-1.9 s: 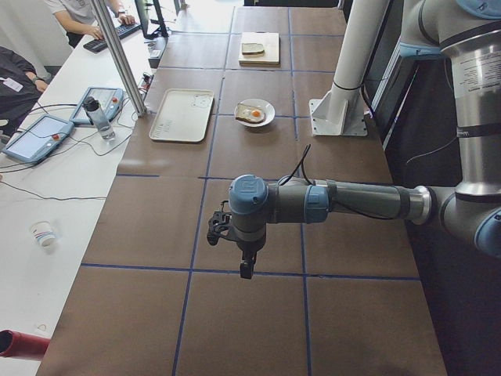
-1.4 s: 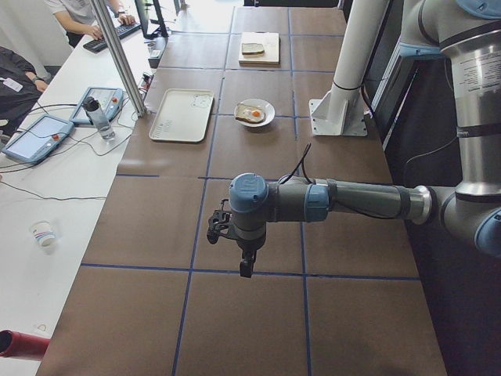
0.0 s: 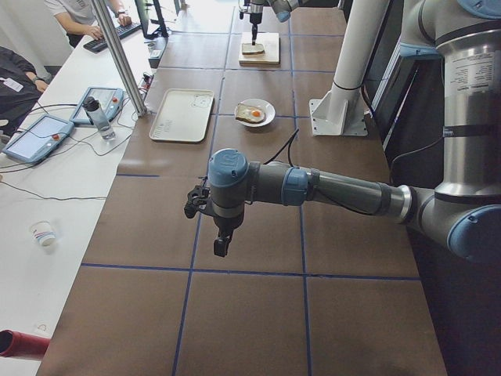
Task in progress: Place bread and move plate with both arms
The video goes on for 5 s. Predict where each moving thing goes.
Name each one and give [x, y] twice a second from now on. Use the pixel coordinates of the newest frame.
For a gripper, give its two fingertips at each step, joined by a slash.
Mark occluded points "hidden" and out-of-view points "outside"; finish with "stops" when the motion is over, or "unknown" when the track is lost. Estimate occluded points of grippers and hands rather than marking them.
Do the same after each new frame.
plain bread slice: [253, 49] [253, 49] [253, 49] [253, 49] [253, 49] [253, 50] [253, 51] [253, 51] [252, 50] [246, 57] [239, 69]
robot's right gripper: [255, 46]/[255, 41] [257, 47]/[256, 43] [258, 48]/[258, 45] [259, 48]/[258, 47] [259, 48]/[259, 46] [259, 47]/[259, 47] [259, 47]/[259, 47] [259, 44]/[259, 44] [257, 41]/[257, 41] [248, 47]/[248, 47] [248, 69]/[248, 69]

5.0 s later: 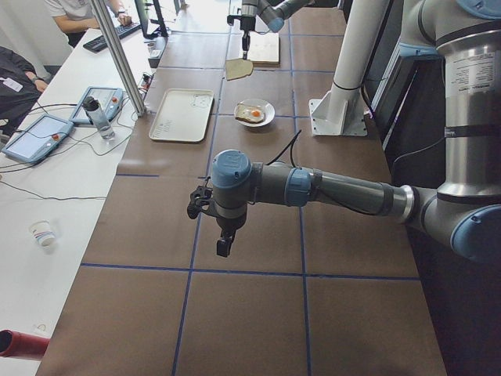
plain bread slice: [239, 69] [243, 82] [246, 96] [250, 109] stops
robot's left gripper: [227, 253]/[237, 226] [227, 252]/[237, 226] [227, 252]/[237, 225] [227, 251]/[237, 225] [225, 250]/[235, 224] [221, 249]/[233, 223] [222, 232]/[233, 208] [232, 193]/[237, 170] [244, 156]/[246, 136] [257, 131]/[257, 112] [257, 129]/[255, 111]
robot's right gripper: [248, 68]/[248, 68] [257, 90]/[257, 90] [259, 99]/[259, 99] [259, 102]/[260, 101] [249, 89]/[252, 85] [245, 59]/[245, 53] [256, 23]/[251, 16] [265, 5]/outside stops

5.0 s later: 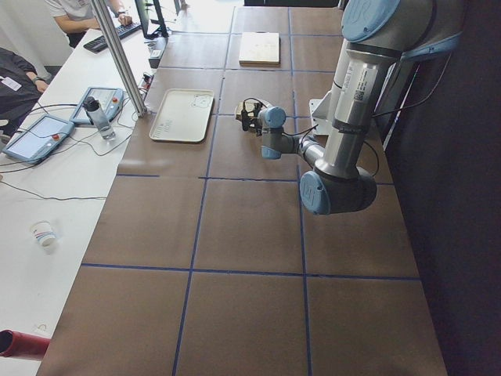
plain bread slice: [250, 110] [250, 110] [250, 110] [250, 109] [249, 108] [248, 106] [231, 100] [210, 92] [197, 98] [183, 103] [179, 105]
white round plate: [255, 113] [255, 113] [255, 112] [254, 111] [253, 109] [252, 108] [236, 101] [215, 94] [202, 100] [188, 106] [184, 109]
toast with fried egg: [250, 114] [250, 114] [250, 114] [249, 113] [249, 112] [248, 110] [232, 104] [211, 97] [198, 102] [184, 107] [179, 110]
robot's left gripper: [257, 129]/[255, 111] [255, 129]/[254, 116] [253, 127]/[253, 120] [253, 126]/[253, 124] [254, 125]/[254, 122] [255, 117]/[254, 116] [245, 108]/[245, 107] [219, 103]/[219, 102] [193, 108]/[193, 108] [190, 112]/[189, 110] [190, 123]/[183, 108]

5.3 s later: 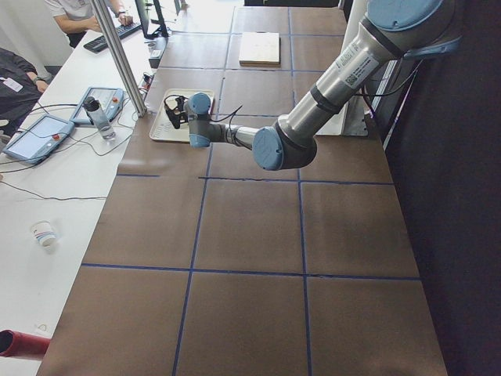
robot's left gripper: [190, 124]/[181, 108] [200, 127]/[196, 109] [208, 140]/[214, 124] [210, 181]/[223, 163] [230, 244]/[240, 218] [251, 274]/[255, 245] [253, 276]/[257, 247] stops

